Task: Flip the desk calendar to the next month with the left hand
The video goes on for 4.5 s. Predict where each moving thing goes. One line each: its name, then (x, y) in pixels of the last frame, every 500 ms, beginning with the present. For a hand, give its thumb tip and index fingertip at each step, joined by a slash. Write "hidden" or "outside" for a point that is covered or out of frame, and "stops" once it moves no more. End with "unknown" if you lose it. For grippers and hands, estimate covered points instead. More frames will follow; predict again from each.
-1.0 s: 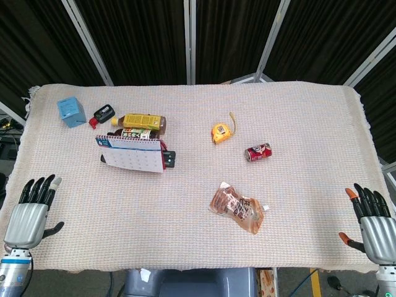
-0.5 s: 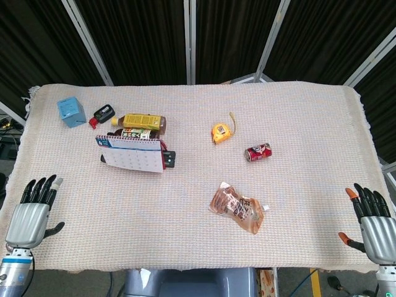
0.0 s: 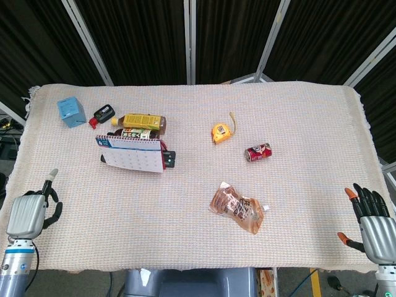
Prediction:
white desk calendar: (133, 153) (133, 153) (133, 153) (133, 154) (134, 157) (132, 151) (129, 142) (132, 134) (134, 140) (132, 153)
left robot hand: (61, 203)/(56, 170) (70, 187)/(76, 167) (96, 184)/(100, 166) (104, 180)/(105, 162) (114, 179)/(114, 160) (115, 163)/(117, 148) (111, 158)/(110, 125) (111, 164)/(114, 122) (109, 165)/(112, 124) (106, 166)/(106, 125)
right robot hand: (338, 233)/(346, 189) (339, 233)/(346, 188) (340, 233)/(348, 187) (341, 232)/(349, 187) (340, 231)/(349, 187) (341, 232)/(350, 187) (342, 231)/(351, 187) (345, 229)/(354, 184) (342, 230)/(351, 185) (340, 231)/(348, 186)

